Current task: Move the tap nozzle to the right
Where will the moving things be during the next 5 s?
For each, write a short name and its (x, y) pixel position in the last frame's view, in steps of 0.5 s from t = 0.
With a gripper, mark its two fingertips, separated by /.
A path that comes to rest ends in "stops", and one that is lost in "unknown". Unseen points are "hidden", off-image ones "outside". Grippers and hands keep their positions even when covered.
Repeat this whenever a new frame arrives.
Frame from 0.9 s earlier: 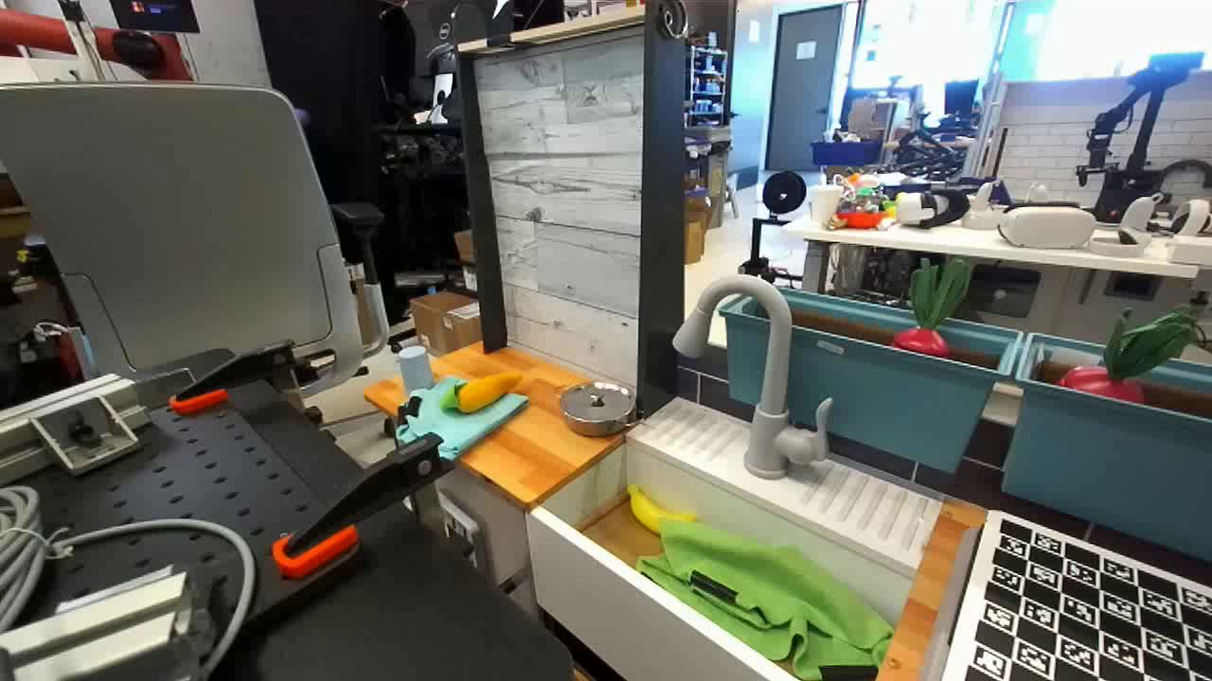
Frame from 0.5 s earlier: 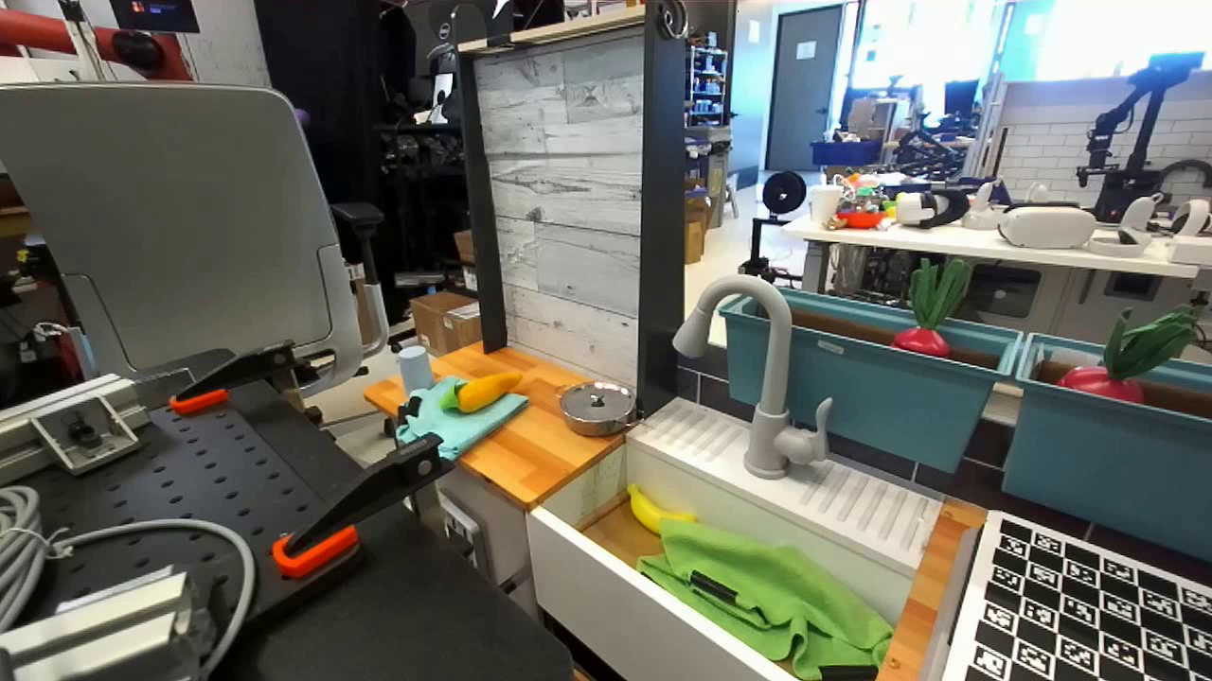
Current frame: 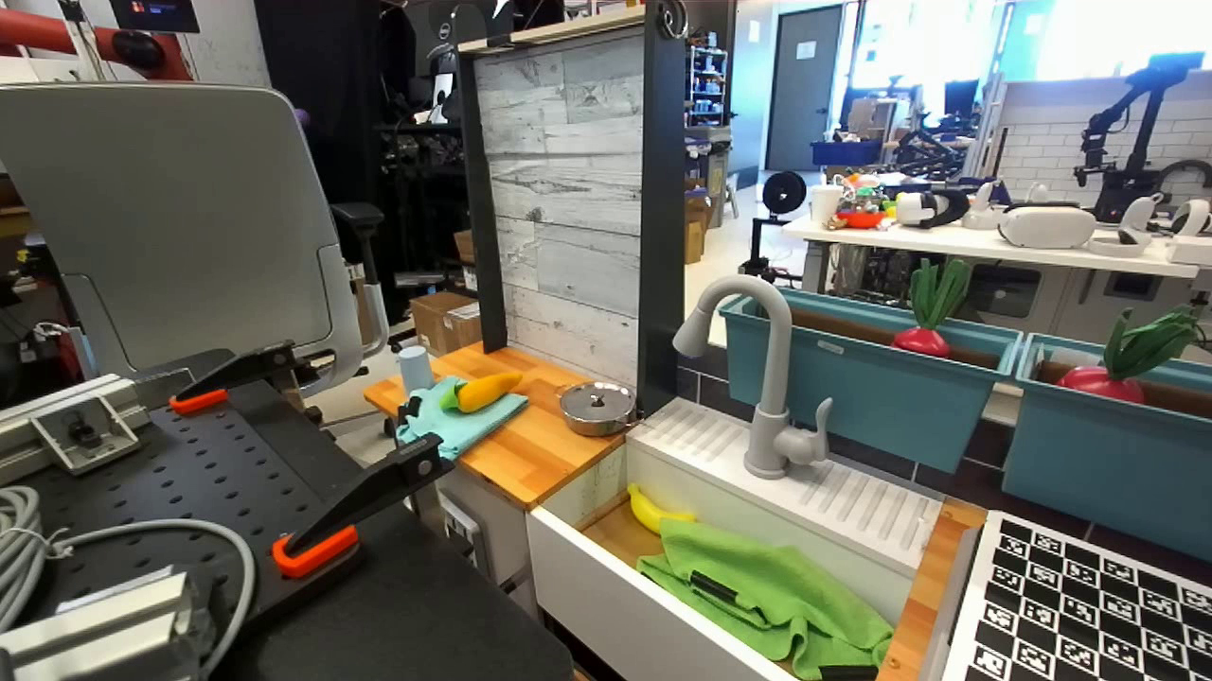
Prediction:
gripper: outside outside outside outside outside outside outside (654, 148)/(632, 125) (691, 249)/(684, 215) (692, 303)/(701, 268) (702, 305)/(714, 273)

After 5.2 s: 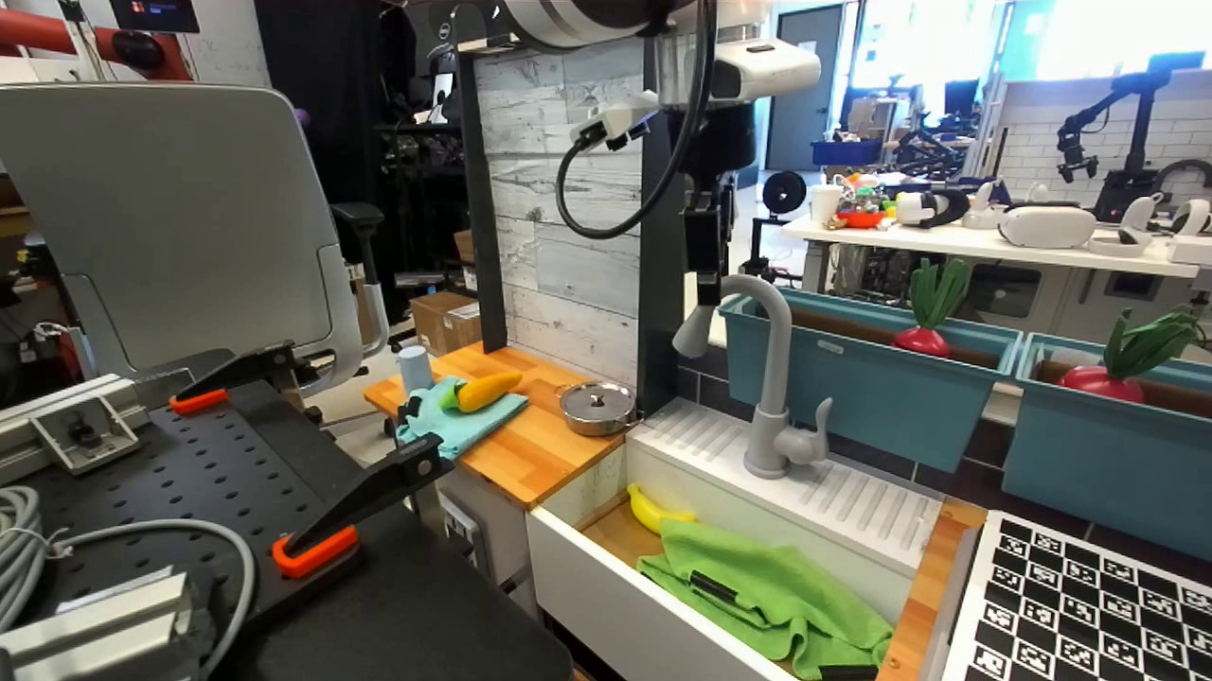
gripper: (710, 305)/(718, 280) (716, 299)/(718, 290) (717, 302)/(717, 293) (721, 307)/(718, 297) (727, 317)/(719, 297) (735, 341)/(719, 299) (737, 341)/(720, 299) (740, 340)/(720, 299) (747, 337)/(720, 299) (750, 336)/(718, 299) (753, 325)/(714, 288)

